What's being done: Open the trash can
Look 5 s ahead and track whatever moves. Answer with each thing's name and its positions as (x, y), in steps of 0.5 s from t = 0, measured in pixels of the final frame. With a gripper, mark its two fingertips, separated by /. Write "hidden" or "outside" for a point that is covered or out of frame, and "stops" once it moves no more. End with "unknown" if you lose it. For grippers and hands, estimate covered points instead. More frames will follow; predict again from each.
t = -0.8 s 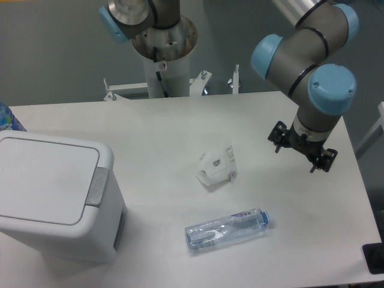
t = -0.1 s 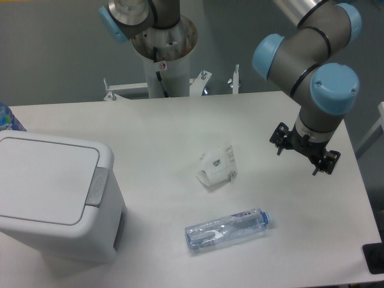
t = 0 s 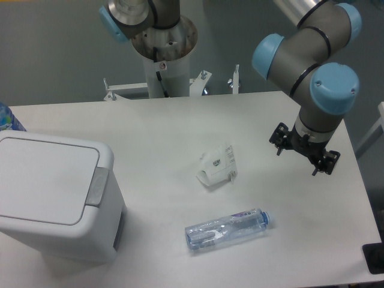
gripper: (316, 170)/(283, 152) (305, 168)/(273, 150) (268, 176)/(237, 162) (248, 164)/(218, 152) (240, 166)/(204, 158) (222, 174)/(178, 168) (186, 185)/(140, 174) (161, 195)/(115, 181) (152, 201)/(106, 188) (152, 202)/(107, 190) (152, 203)/(107, 192)

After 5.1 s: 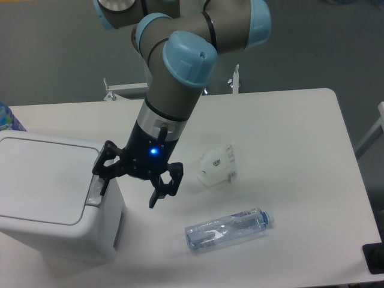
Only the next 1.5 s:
white trash can lid: (46, 180) (46, 180) (3, 144) (2, 155)

